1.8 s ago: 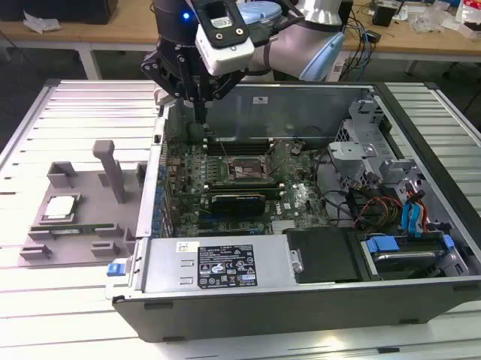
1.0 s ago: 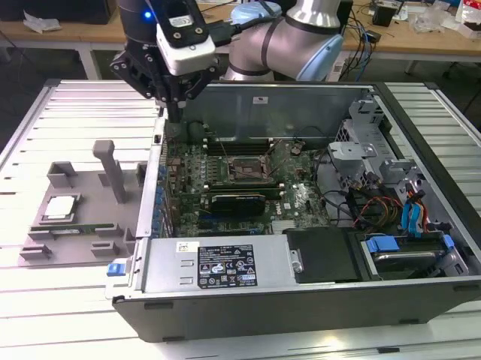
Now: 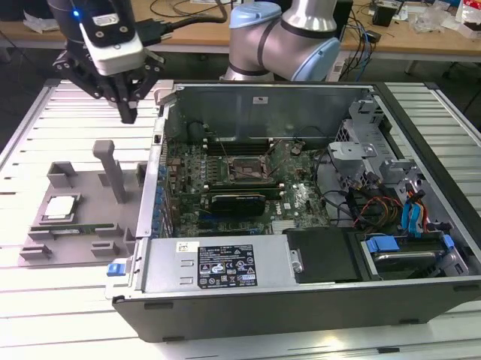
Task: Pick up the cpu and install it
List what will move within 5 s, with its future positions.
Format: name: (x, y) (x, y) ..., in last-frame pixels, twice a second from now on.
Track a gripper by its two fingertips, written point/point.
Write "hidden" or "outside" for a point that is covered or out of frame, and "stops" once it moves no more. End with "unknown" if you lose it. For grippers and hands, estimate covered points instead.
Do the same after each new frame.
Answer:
gripper: (135, 140)/(135, 140) (117, 141)/(116, 141) (99, 141)/(99, 141) (78, 142)/(77, 142) (61, 142)/(60, 142) (45, 143)/(45, 143) (29, 143)/(28, 143) (12, 144)/(12, 144) outside outside outside

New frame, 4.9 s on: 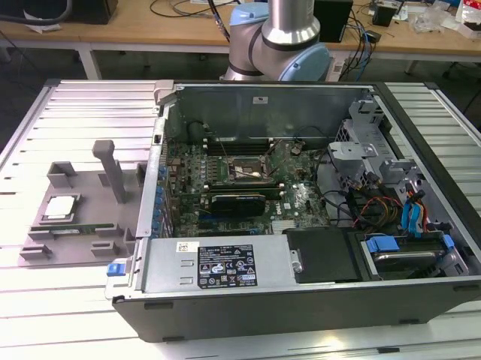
gripper: outside outside outside outside outside outside (3, 153)/outside (5, 156)/outside (8, 159)/outside (11, 163)/outside (13, 166)/outside

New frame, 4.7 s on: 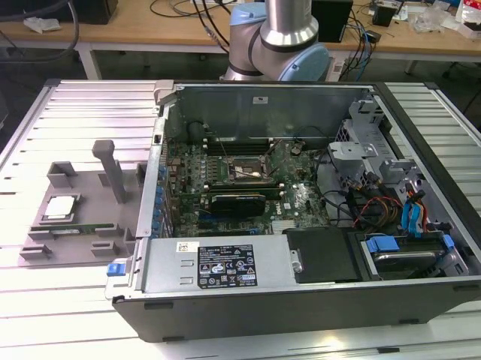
gripper: (12, 164)/outside (14, 167)/outside (16, 170)/outside (19, 173)/outside (21, 176)/outside (22, 177)/outside (24, 180)/outside (26, 182)/outside (27, 184)/outside (29, 186)/outside (30, 188)/outside

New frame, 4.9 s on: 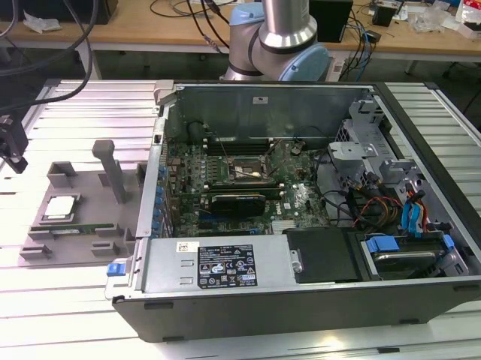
gripper: (30, 188)/outside (32, 189)/(1, 189) (33, 192)/(3, 192) (35, 194)/(5, 194) (45, 199)/(14, 200) (55, 200)/(24, 202) (66, 205)/(36, 207) (72, 209)/(42, 212) (77, 214)/(48, 217) (79, 218)/(51, 221) (81, 219)/(53, 222)

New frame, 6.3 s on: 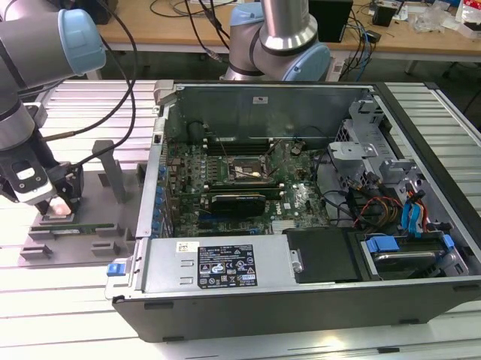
silver CPU chip: (60, 207) (59, 206) (59, 205) (58, 204) (57, 202) (55, 200) (53, 198) (51, 195) (48, 192) (44, 187) (41, 184)
gripper: (81, 221)/(56, 224) (81, 221)/(56, 224) (81, 221)/(56, 224) (79, 219)/(54, 222) (78, 217)/(52, 220) (76, 215)/(51, 218) (75, 213)/(50, 216) (74, 211)/(48, 214) (72, 209)/(46, 212) (70, 206)/(43, 209) (66, 200)/(38, 203)

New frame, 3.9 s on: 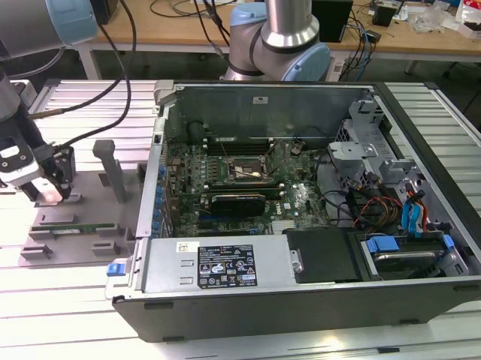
silver CPU chip: (49, 193) (45, 188) (41, 184) (40, 182) (38, 180) (37, 177) (35, 175) (33, 172) (30, 169) (28, 166) (27, 164)
gripper: (73, 209)/(46, 212) (71, 207)/(45, 210) (66, 200)/(39, 203) (65, 198)/(37, 201) (64, 197)/(36, 200) (63, 195)/(35, 198) (62, 193)/(33, 196) (59, 190)/(31, 193) (58, 188)/(29, 190) (56, 185)/(27, 188) (55, 183)/(25, 186)

